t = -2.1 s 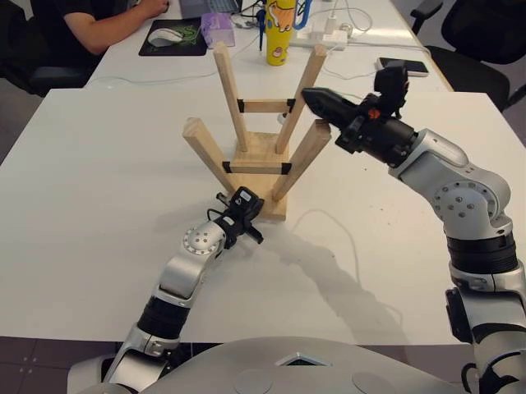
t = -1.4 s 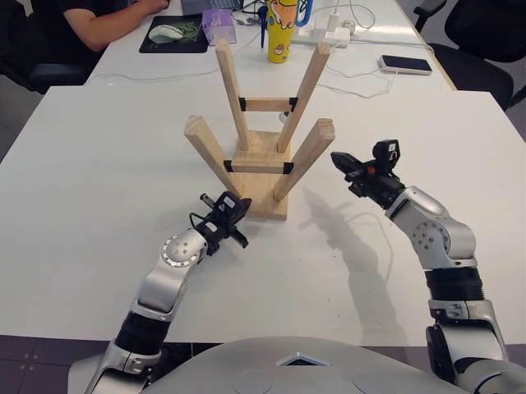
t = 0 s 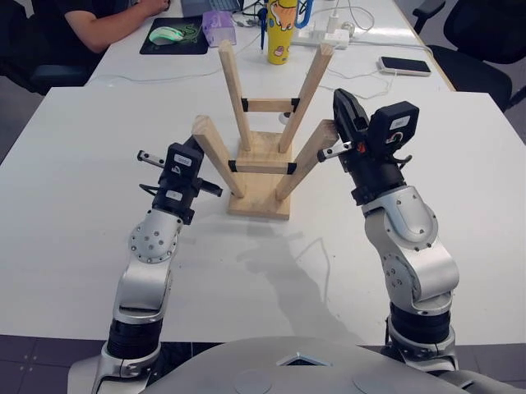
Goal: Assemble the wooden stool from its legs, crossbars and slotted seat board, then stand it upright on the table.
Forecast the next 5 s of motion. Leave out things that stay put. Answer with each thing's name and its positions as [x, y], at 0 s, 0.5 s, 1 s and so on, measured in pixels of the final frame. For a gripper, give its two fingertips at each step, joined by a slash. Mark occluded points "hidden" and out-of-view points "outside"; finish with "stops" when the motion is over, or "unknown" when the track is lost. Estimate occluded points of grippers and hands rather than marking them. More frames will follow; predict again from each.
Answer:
wooden stool: [265, 141] [265, 141] [267, 142] [279, 147] [281, 148] [281, 148] [275, 157] [274, 171] [275, 175] stops
left gripper: [196, 135]/[199, 139] [214, 182]/[216, 185] [228, 216]/[229, 219] [227, 197]/[229, 199] [226, 199]/[228, 202] [233, 203]/[235, 206] [215, 197]/[218, 200] [211, 205]/[213, 209] [212, 214]/[214, 217] [213, 219]/[216, 223] [214, 221]/[216, 225]
right gripper: [339, 89]/[334, 92] [310, 123]/[307, 126] [285, 151]/[283, 154] [276, 154]/[274, 158] [330, 205]/[329, 209] [345, 170]/[343, 173] [330, 194]/[328, 198] [333, 218]/[332, 221] [339, 214]/[336, 217] [339, 212]/[335, 214] [336, 219]/[332, 220]

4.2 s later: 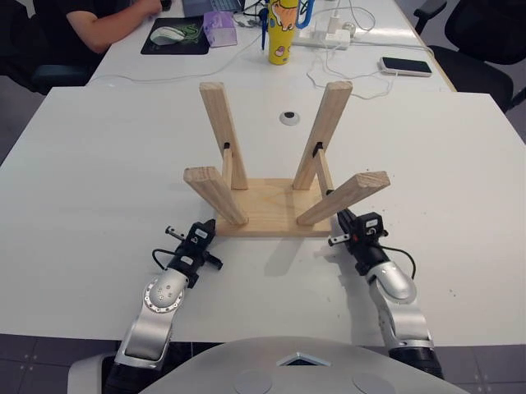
wooden stool: [275, 175] [276, 176] [276, 176] [290, 167] [284, 154] [281, 145] [277, 147] [275, 149] stops
left gripper: [213, 218]/[215, 222] [213, 220]/[216, 224] [214, 222]/[216, 226] [216, 207]/[219, 212] [216, 198]/[219, 204] [213, 182]/[215, 188] [191, 152]/[196, 157] [173, 147]/[183, 155] [187, 170]/[197, 188] [212, 172]/[219, 192] [217, 176]/[224, 194]
right gripper: [341, 208]/[337, 211] [338, 215]/[334, 217] [334, 222]/[331, 222] [339, 221]/[335, 223] [345, 198]/[342, 201] [347, 178]/[344, 182] [360, 148]/[355, 150] [366, 147]/[359, 154] [349, 174]/[339, 189] [332, 173]/[320, 191] [328, 178]/[316, 195]

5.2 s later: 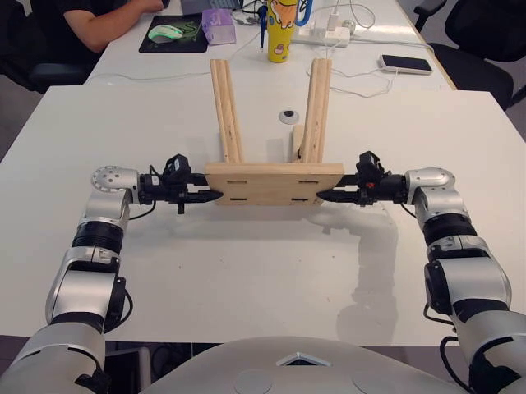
wooden stool: [273, 152] [279, 178] [283, 180] [287, 176] [293, 179] [293, 179] [293, 179] [295, 160] [293, 127] [291, 105] [292, 91]
left gripper: [217, 180]/[224, 195] [203, 202]/[210, 219] [183, 198]/[189, 205] [187, 169]/[186, 161] [191, 199]/[187, 179] [174, 318]/[178, 293] [220, 306]/[222, 297] [238, 252]/[240, 249] [243, 213]/[244, 210] [241, 188]/[242, 185] [235, 170]/[234, 166]
right gripper: [327, 181]/[316, 195] [353, 202]/[343, 219] [379, 197]/[373, 203] [387, 178]/[380, 167] [384, 217]/[377, 195] [371, 329]/[362, 314] [327, 288]/[324, 282] [312, 249]/[311, 246] [307, 216]/[305, 213] [299, 197]/[298, 194] [291, 189]/[289, 185]

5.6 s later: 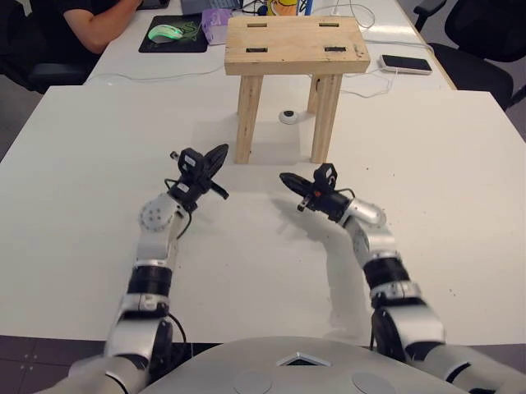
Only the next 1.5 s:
left gripper: [228, 148]/[226, 144] [219, 140]/[218, 136] [211, 133]/[210, 129] [205, 127]/[203, 123]
right gripper: [281, 178]/[279, 174] [306, 167]/[306, 163] [332, 156]/[332, 151] [352, 147]/[353, 142]

